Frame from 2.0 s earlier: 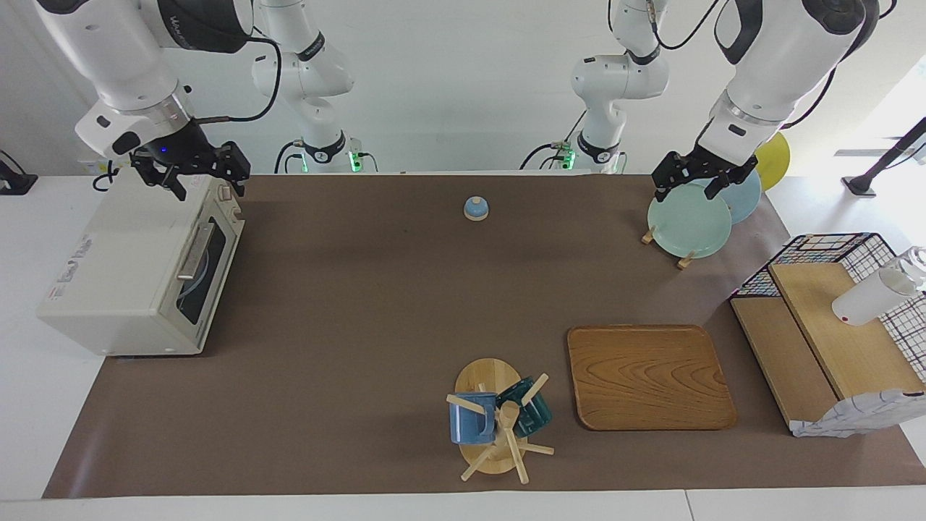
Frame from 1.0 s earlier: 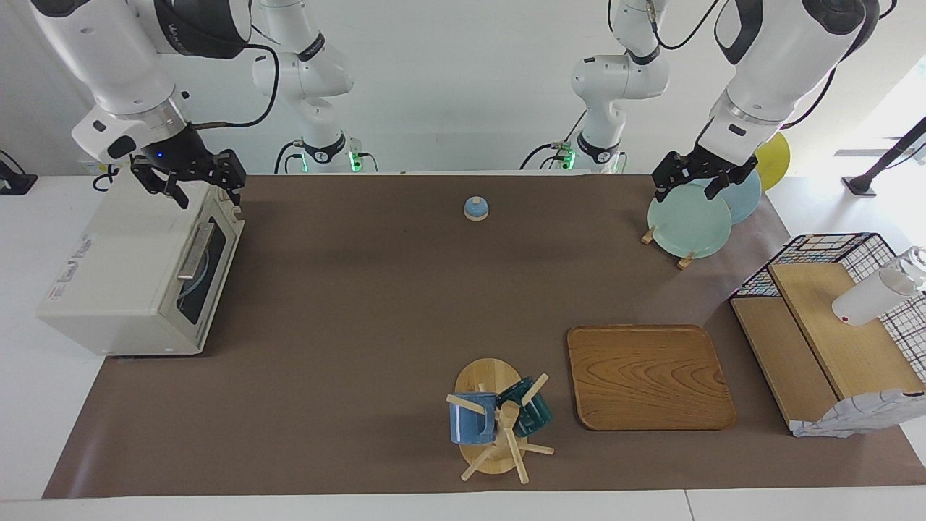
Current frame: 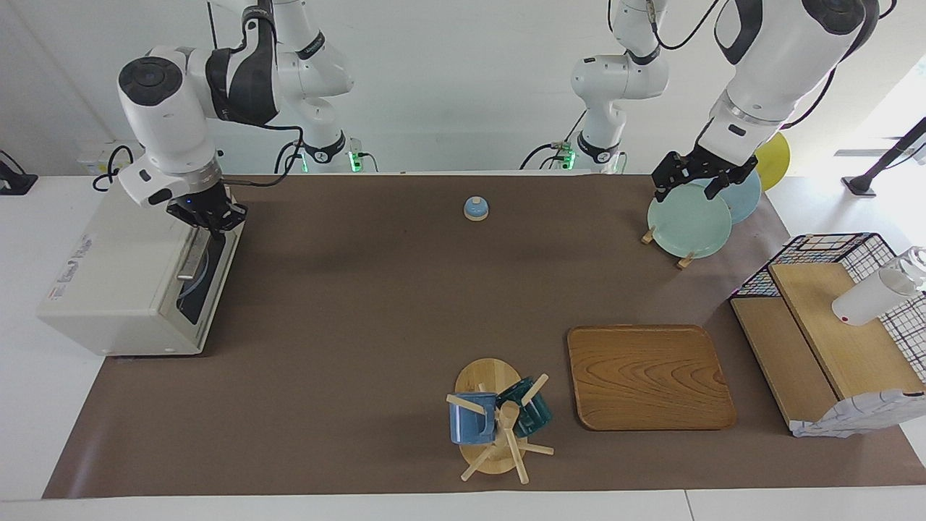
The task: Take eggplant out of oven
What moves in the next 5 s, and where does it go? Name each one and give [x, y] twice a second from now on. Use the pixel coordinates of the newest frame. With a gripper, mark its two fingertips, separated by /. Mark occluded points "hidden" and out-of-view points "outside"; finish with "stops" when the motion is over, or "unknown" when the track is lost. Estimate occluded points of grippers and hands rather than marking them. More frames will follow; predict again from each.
toaster oven door: [207, 272] [207, 272] [210, 272] [225, 276] [247, 288] stops
light blue plate: [171, 271] [171, 271] [172, 271] [181, 271] [199, 271] [207, 272] [207, 272] [207, 272] [207, 272] [207, 273] [335, 266]
dark purple eggplant: hidden hidden hidden [184, 266] [204, 266] [214, 266] [214, 266] [214, 266] [213, 267] [210, 269] [318, 264]
robot's right gripper: [204, 237]/[204, 238] [195, 240]/[196, 240] [216, 245]/[217, 245] [265, 266]/[265, 266] [289, 287]/[289, 287] [308, 299]/[309, 299] [300, 279]/[310, 281] [243, 264]/[265, 268] [241, 270]/[256, 272] [258, 271]/[259, 271] [380, 264]/[380, 264]

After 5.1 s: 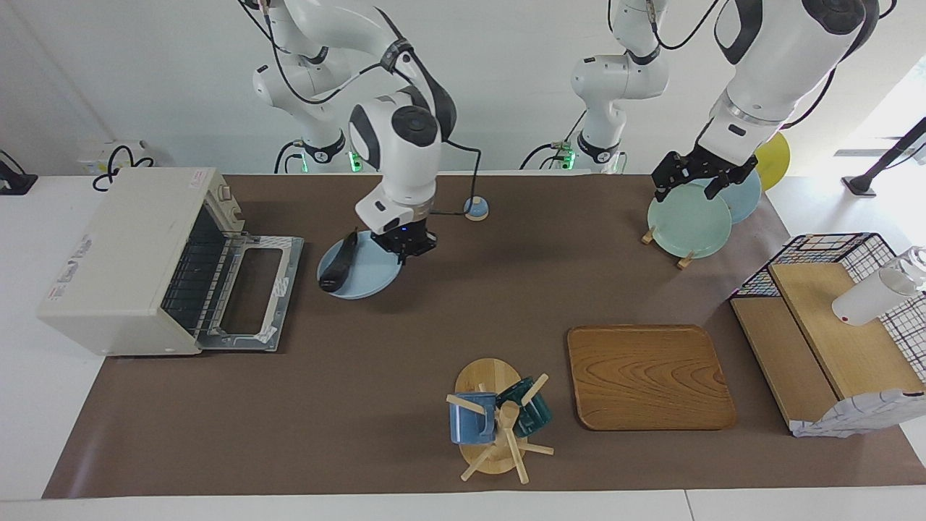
toaster oven door: [252, 292] [252, 292] [252, 292] [252, 292] [252, 292] [252, 292] [236, 285] [218, 277] [207, 272] stops
light blue plate: [359, 265] [442, 270] [464, 279] stops
dark purple eggplant: [339, 263] [423, 266] [450, 273] stops
robot's left gripper: [662, 199]/[708, 196] [662, 199]/[708, 196] [662, 199]/[708, 196] [666, 199]/[712, 195] [635, 205]/[682, 205] [517, 244]/[561, 251] [443, 269]/[481, 281] [438, 271]/[474, 285] [438, 275]/[474, 289] [439, 276]/[474, 290] [442, 280]/[466, 290]
robot's right gripper: [401, 262]/[401, 263] [498, 280]/[499, 280] [495, 285]/[509, 289] [410, 283]/[424, 286] [333, 292]/[341, 294] [293, 296]/[300, 297] [290, 295]/[293, 295] [266, 273]/[267, 273] [198, 250]/[198, 250] [201, 219]/[214, 219] [194, 209]/[242, 209]

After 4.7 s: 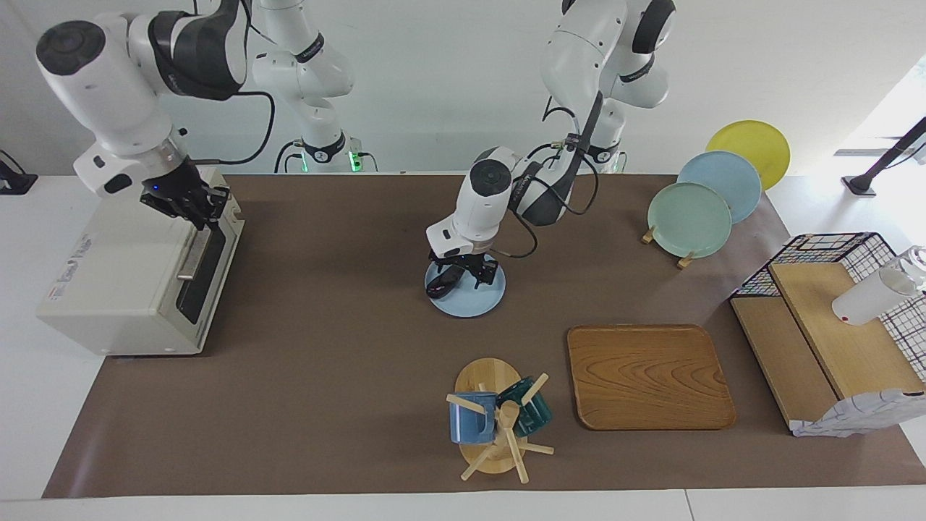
dark purple eggplant: [450, 274] [452, 277] [456, 281] [522, 303] [649, 349] [664, 379] [656, 378] stops
robot's left gripper: [439, 277]/[472, 291] [443, 281]/[465, 290] [448, 284]/[464, 290] [515, 293]/[532, 296] [643, 355]/[660, 353] [653, 383]/[670, 381] [645, 378]/[680, 376] [670, 335]/[714, 333] [692, 252]/[739, 249] [679, 214]/[725, 212] [671, 202]/[716, 199]
robot's right gripper: [202, 214]/[226, 214] [189, 205]/[240, 207] stops

